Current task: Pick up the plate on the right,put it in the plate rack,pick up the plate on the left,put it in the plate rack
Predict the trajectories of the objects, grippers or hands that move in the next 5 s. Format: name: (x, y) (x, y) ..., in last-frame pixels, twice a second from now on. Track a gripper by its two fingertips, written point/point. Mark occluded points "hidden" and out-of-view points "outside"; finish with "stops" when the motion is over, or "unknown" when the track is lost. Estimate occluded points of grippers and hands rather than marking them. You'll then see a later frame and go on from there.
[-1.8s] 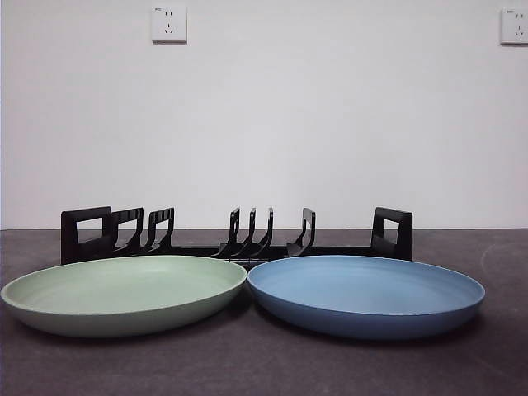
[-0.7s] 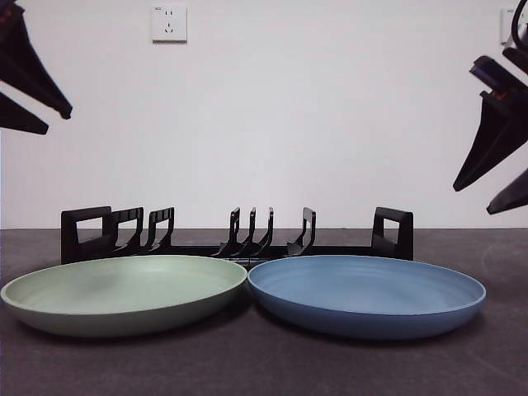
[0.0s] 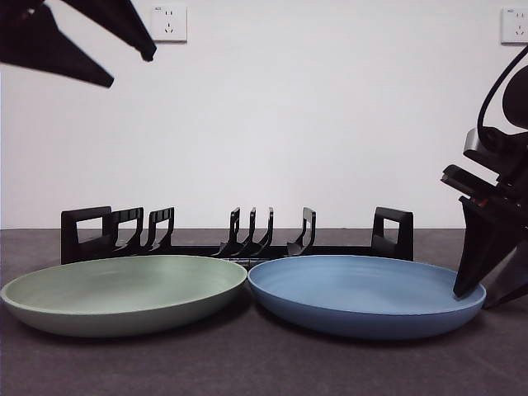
blue plate: (366, 297) (351, 218) (334, 155) (319, 158) (291, 158) (225, 124) (185, 92) (164, 128) (149, 161) (146, 181) (146, 185)
left gripper: (151, 57)/(111, 83) (186, 83)/(176, 89) (218, 123)/(231, 104) (235, 190)/(243, 158) (243, 185)/(246, 169) (241, 117)/(235, 105) (197, 48)/(187, 43) (175, 81)/(166, 77) (161, 114)/(152, 111) (160, 136)/(145, 140) (150, 78)/(128, 92)
right gripper: (457, 295)/(484, 307) (443, 220)/(464, 228) (428, 159)/(444, 164) (414, 154)/(430, 160) (392, 129)/(412, 155) (402, 18)/(438, 34) (404, 0)/(451, 25) (405, 2)/(452, 27) (406, 3)/(453, 28) (402, 3)/(448, 30) (349, 47)/(391, 78)

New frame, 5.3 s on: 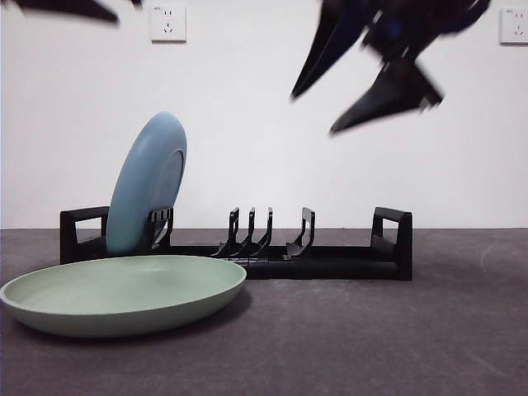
green plate: (124, 295) (124, 295) (121, 289) (142, 262) (217, 189) (279, 140) (290, 117) (305, 117) (316, 97) (304, 68) (294, 83)
left gripper: (139, 5)/(117, 20) outside outside outside outside outside (275, 144)/(281, 122) (285, 132)/(287, 116) (318, 94)/(313, 81) (318, 36)/(310, 30) (300, 35)/(292, 33)
right gripper: (292, 98)/(331, 133) (239, 231)/(281, 257) (229, 288)/(250, 294) (250, 260)/(265, 260) (314, 184)/(329, 182) (369, 143)/(384, 144) (384, 122)/(399, 126) (386, 91)/(411, 109) (375, 56)/(414, 92) outside outside

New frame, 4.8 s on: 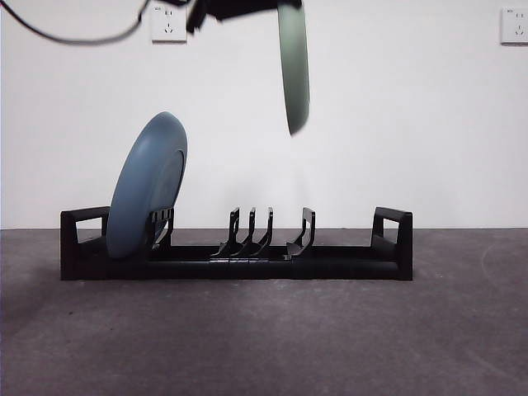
green plate: (294, 56) (294, 128) (291, 182) (303, 191) stops
left gripper: (299, 6)/(291, 3) (301, 85)/(292, 83) (305, 141)/(295, 140) (326, 143)/(303, 158) outside outside outside outside outside outside outside
right gripper: outside outside outside outside outside outside (490, 63)/(493, 67) (508, 96)/(511, 101) (510, 99)/(513, 105) stops

